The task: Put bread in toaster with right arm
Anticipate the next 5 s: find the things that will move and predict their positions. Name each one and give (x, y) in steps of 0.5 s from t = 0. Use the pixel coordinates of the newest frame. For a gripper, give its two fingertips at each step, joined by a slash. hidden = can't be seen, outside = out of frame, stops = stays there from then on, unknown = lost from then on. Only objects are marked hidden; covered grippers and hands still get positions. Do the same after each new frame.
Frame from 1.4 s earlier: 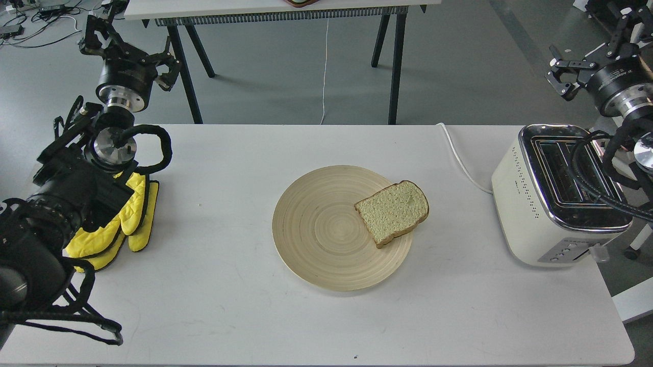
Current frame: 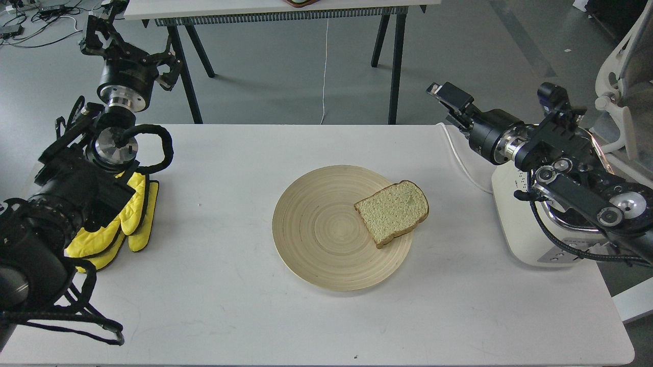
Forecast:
slice of bread: (392, 213) (391, 213) (390, 213) (390, 210) (402, 189) (477, 125) (552, 124) (581, 143) (588, 143) (582, 141) (577, 142)
robot's right gripper: (437, 84)/(454, 108) (409, 173)/(431, 185) (405, 196)/(420, 205) (406, 197)/(414, 202) (416, 180)/(416, 180) (490, 88)/(491, 88) (584, 87)/(585, 87) (597, 120)/(599, 120) (605, 118)/(607, 118) (602, 118)/(603, 118) (586, 118)/(587, 118)

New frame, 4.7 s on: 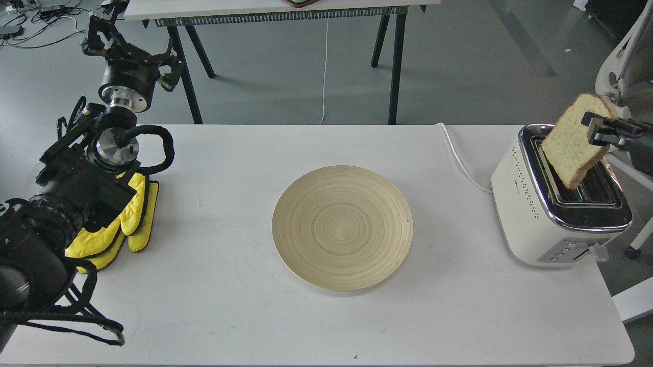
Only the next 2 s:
slice of bread: (578, 140) (576, 144) (578, 154) (558, 177) (558, 177)
robot's right gripper: (592, 116)/(594, 116) (589, 120)/(590, 120) (580, 128)/(602, 129) (563, 87)/(600, 99) outside/(556, 20)

